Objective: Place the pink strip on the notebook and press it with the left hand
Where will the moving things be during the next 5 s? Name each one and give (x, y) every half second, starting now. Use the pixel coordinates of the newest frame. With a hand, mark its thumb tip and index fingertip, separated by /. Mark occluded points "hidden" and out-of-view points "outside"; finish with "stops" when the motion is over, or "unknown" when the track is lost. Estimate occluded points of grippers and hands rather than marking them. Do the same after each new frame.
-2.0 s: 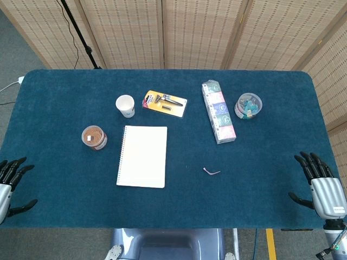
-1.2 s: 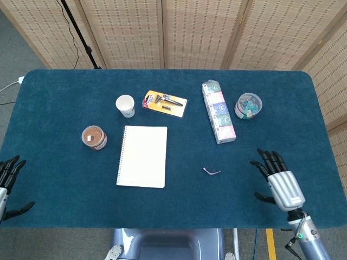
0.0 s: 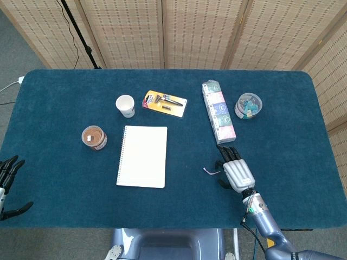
pink paper strip: (211, 172) (211, 172) (211, 172) (211, 172) (211, 171) (207, 171) (190, 167) (165, 165) (153, 164) (146, 166) (144, 169)
right robot hand: (219, 180)/(216, 168) (214, 178)/(213, 170) (215, 176)/(214, 170) (215, 174)/(215, 171) (214, 174)/(214, 171) (212, 173)/(211, 171) (195, 169)/(194, 166) (171, 167)/(170, 164) (159, 166)/(157, 163) (151, 167)/(149, 164) (148, 171)/(143, 163)

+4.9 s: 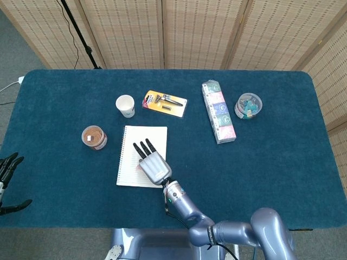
left robot hand: (31, 200)/(24, 157) (32, 201)/(24, 157) (35, 201)/(29, 159) (47, 201)/(49, 160) (63, 196)/(73, 156) (85, 193)/(103, 158) (106, 198)/(125, 166) (123, 200)/(130, 170) (133, 199)/(132, 173) (138, 195)/(136, 172) (144, 193)/(142, 170)
right robot hand: (148, 170)/(146, 166) (148, 173)/(132, 153) (160, 169)/(142, 143) (197, 156)/(177, 124) (234, 156)/(220, 121) (262, 177)/(258, 140) (276, 189)/(278, 150) (276, 189)/(279, 150) (275, 190)/(279, 150) stops

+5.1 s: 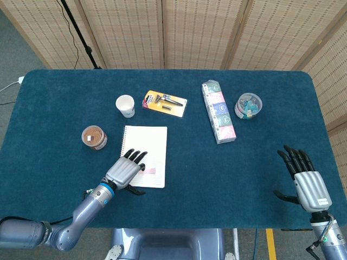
left robot hand: (145, 193)/(143, 170) (146, 193)/(144, 170) (145, 194)/(143, 172) (143, 194)/(141, 171) (141, 194)/(139, 172) (140, 194)/(138, 172) (140, 195)/(138, 172) (138, 194)/(137, 171) (139, 197)/(138, 173) (138, 195)/(137, 172) (139, 199)/(139, 174)

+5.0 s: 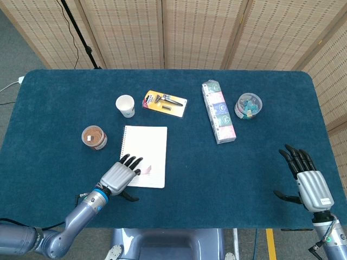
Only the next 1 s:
left robot hand: (139, 199)/(139, 174) (117, 182)/(121, 142) (51, 186)/(47, 146)
right robot hand: (274, 191)/(279, 150) (275, 188)/(282, 148) (277, 187)/(286, 147)

